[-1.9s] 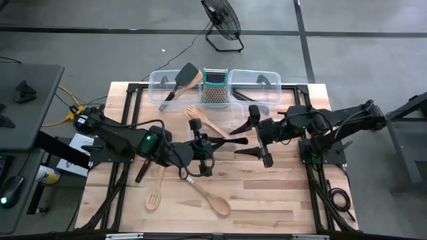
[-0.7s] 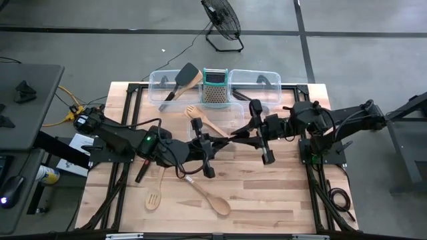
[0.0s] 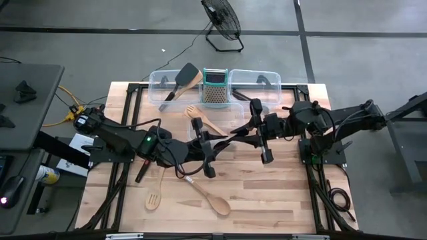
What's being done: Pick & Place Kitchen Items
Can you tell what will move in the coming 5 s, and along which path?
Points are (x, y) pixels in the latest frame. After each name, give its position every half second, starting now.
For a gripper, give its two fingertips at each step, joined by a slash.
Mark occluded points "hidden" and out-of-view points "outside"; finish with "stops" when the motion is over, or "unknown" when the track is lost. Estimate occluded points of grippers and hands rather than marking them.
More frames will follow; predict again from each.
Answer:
small black knife: (234, 137) (236, 129) (241, 115) (252, 96) (257, 86) (255, 85) (253, 85) (251, 81) (255, 87) (258, 93) (258, 97)
robot's left gripper: (228, 133)/(229, 139) (224, 126)/(226, 132) (217, 117)/(219, 122) (212, 107)/(213, 111) (212, 97)/(212, 98) (209, 98)/(209, 98) (204, 101)/(204, 101) (185, 93)/(185, 93) (180, 92)/(180, 92) stops
robot's right gripper: (232, 140)/(231, 136) (232, 128)/(232, 125) (235, 113)/(236, 110) (244, 84)/(247, 82) (260, 67)/(263, 66) (265, 69)/(267, 69) (269, 75)/(271, 76) (267, 76)/(268, 77) (265, 75)/(267, 78) (260, 74)/(262, 76) (261, 64)/(263, 66)

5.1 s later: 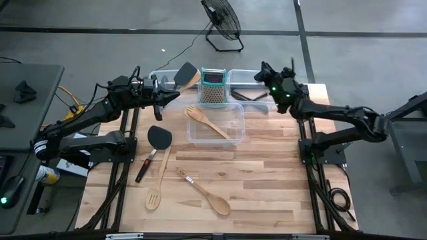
robot's left gripper: (180, 92)/(180, 92) (180, 93)/(180, 93) (179, 99)/(180, 100) (169, 113)/(171, 116) (163, 124)/(165, 126) (158, 130)/(161, 132) (152, 138)/(156, 140) (148, 145)/(152, 147) (147, 150)/(151, 152) (147, 149)/(155, 153) (148, 151)/(155, 155)
robot's right gripper: (262, 62)/(264, 63) (262, 65)/(264, 64) (250, 89)/(251, 85) (248, 116)/(246, 109) (248, 122)/(246, 114) (248, 127)/(247, 119) (251, 130)/(251, 121) stops

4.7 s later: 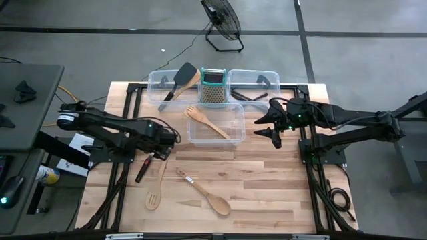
black spatula with red-trimmed handle: (153, 151) (153, 151) (153, 151) (153, 152) (151, 147) (149, 141) (147, 134) (152, 119) (157, 104) (161, 91) (164, 78)
robot's left gripper: (147, 150)/(155, 154) (147, 153)/(153, 157) (147, 155)/(154, 159) (150, 157)/(152, 158) (151, 155)/(153, 157) (151, 147)/(153, 149) (146, 138)/(149, 139) (152, 125)/(155, 126) (160, 106)/(163, 108) (164, 91)/(167, 94) (163, 77)/(166, 79)
robot's right gripper: (253, 132)/(254, 124) (253, 132)/(254, 124) (253, 132)/(254, 124) (253, 132)/(254, 124) (253, 132)/(254, 124) (253, 132)/(254, 124) (253, 132)/(254, 124) (253, 131)/(254, 123) (253, 130)/(254, 122) (253, 129)/(254, 121) (252, 123)/(254, 116)

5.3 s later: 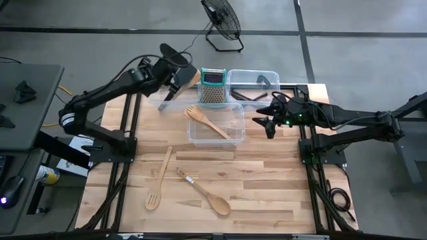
black spatula with red-trimmed handle: (166, 71) (168, 69) (168, 71) (168, 72) (170, 75) (172, 78) (172, 78) (173, 78) (174, 80) (178, 83) (181, 85)
robot's left gripper: (164, 69)/(166, 71) (167, 68)/(169, 70) (165, 72)/(168, 73) (164, 73)/(166, 75) (168, 77)/(171, 79) (171, 81)/(173, 82) (171, 81)/(173, 82) (170, 83)/(172, 85) (170, 83)/(172, 85) (171, 85)/(176, 89) (168, 81)/(175, 86)

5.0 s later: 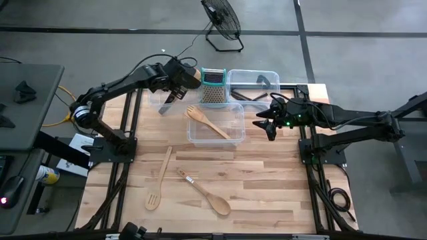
robot's left gripper: (168, 81)/(175, 86) (167, 81)/(175, 86) (174, 90)/(181, 96) (168, 102)/(176, 108) (166, 113)/(174, 120) (162, 118)/(169, 125) (156, 129)/(162, 138) (151, 143)/(156, 151) (150, 147)/(155, 154) (150, 146)/(154, 154) (148, 150)/(153, 157)
robot's right gripper: (252, 122)/(256, 116) (252, 123)/(255, 116) (252, 127)/(255, 120) (254, 132)/(256, 126) (256, 136)/(258, 129) (256, 140)/(258, 134) (248, 146)/(251, 141) (237, 160)/(241, 155) (236, 165)/(240, 160) stops

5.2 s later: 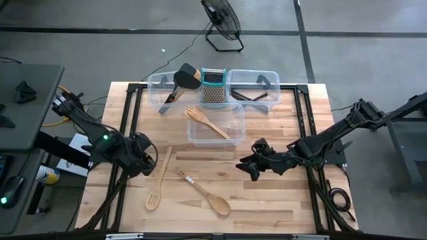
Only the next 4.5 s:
robot's left gripper: (147, 154)/(154, 160) (148, 163)/(156, 168) (155, 172)/(162, 177) (155, 175)/(162, 179) (155, 176)/(163, 181) (158, 178)/(165, 182) (159, 182)/(166, 186) (158, 178)/(165, 183) (154, 175)/(162, 179) (150, 172)/(158, 176)
robot's right gripper: (236, 166)/(240, 161) (236, 165)/(239, 160) (236, 167)/(239, 162) (238, 175)/(240, 169) (240, 178)/(242, 171) stops

